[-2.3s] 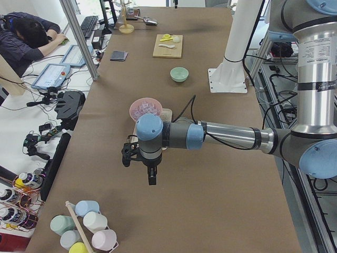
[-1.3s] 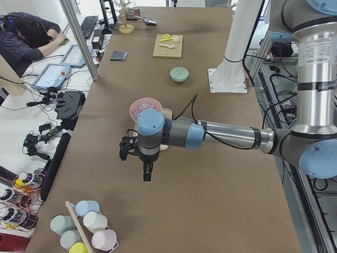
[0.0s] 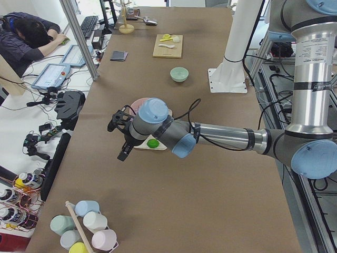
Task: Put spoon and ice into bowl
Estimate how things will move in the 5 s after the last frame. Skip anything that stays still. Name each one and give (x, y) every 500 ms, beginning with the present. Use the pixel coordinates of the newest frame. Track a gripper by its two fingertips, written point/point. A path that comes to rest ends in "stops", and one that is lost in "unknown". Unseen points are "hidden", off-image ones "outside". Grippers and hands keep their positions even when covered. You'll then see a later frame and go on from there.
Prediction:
clear ice cube: hidden hidden hidden (144, 108) (144, 108) (144, 108) (144, 108) (144, 108) (144, 105) (144, 101) (145, 98)
robot's left gripper: (121, 158)/(130, 141) (122, 130)/(132, 116) (131, 114)/(139, 102) (140, 109)/(147, 98) (142, 108)/(147, 99) (143, 109)/(147, 102) (143, 109)/(148, 102) (143, 108)/(148, 102) (144, 107)/(147, 103) (144, 104)/(146, 101) (144, 98)/(146, 95)
robot's right gripper: (166, 2)/outside (162, 7)/(161, 2) (161, 17)/(161, 12) (161, 23)/(161, 18) stops

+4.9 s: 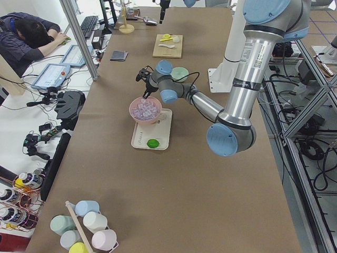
clear ice cube: (144, 99) (148, 91) (155, 85) (170, 79) (180, 76) stops
robot's left gripper: (144, 99)/(147, 96) (144, 92)/(146, 89) (154, 83)/(155, 79) (174, 75)/(175, 72) (179, 75)/(180, 72) (180, 77)/(181, 70) (176, 72)/(179, 62) (158, 77)/(162, 67) (133, 100)/(141, 90) (118, 133)/(130, 121) (117, 136)/(129, 124)
robot's right gripper: (161, 24)/(161, 19) (161, 24)/(161, 19) (161, 24)/(162, 19) (161, 25)/(161, 20) (160, 27)/(161, 21) (160, 27)/(161, 21) (161, 28)/(161, 22) (161, 31)/(162, 25) (159, 38)/(161, 33) (161, 44)/(163, 39) (164, 45)/(167, 41)

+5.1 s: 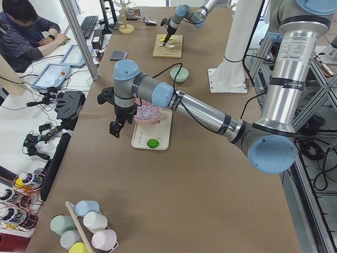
white spoon: (167, 46) (167, 46) (167, 46) (167, 45) (166, 45) (169, 54) (172, 62) (175, 71) stops
robot's left gripper: (117, 136)/(130, 124) (118, 137)/(130, 125) (118, 137)/(130, 125) (118, 138)/(130, 125) (123, 143)/(134, 130) (126, 150)/(136, 136) (127, 158)/(137, 143) (128, 160)/(137, 145) (130, 162)/(139, 147) (137, 169)/(144, 152) (149, 187)/(152, 167)
robot's right gripper: (164, 46)/(167, 42) (165, 47)/(167, 44) (165, 48)/(166, 46) (164, 47)/(165, 46) (165, 46)/(166, 46) (172, 55)/(174, 54) (174, 64)/(175, 64) (173, 67)/(175, 66) (172, 68)/(177, 63) (162, 58)/(168, 51) (156, 40)/(159, 32)

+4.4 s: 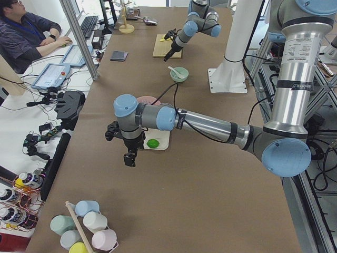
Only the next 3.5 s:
robot's left gripper: (133, 165)/(141, 149) (146, 183)/(150, 164) (153, 191)/(156, 171) (155, 193)/(157, 172) (155, 193)/(157, 172) (154, 191)/(157, 171) (152, 187)/(155, 167) (153, 187)/(156, 167)
robot's right gripper: (166, 62)/(172, 56) (157, 45)/(160, 37) (155, 26)/(155, 18) (159, 12)/(157, 6) (172, 6)/(170, 2) (178, 6)/(177, 2) (178, 3)/outside (179, 3)/outside

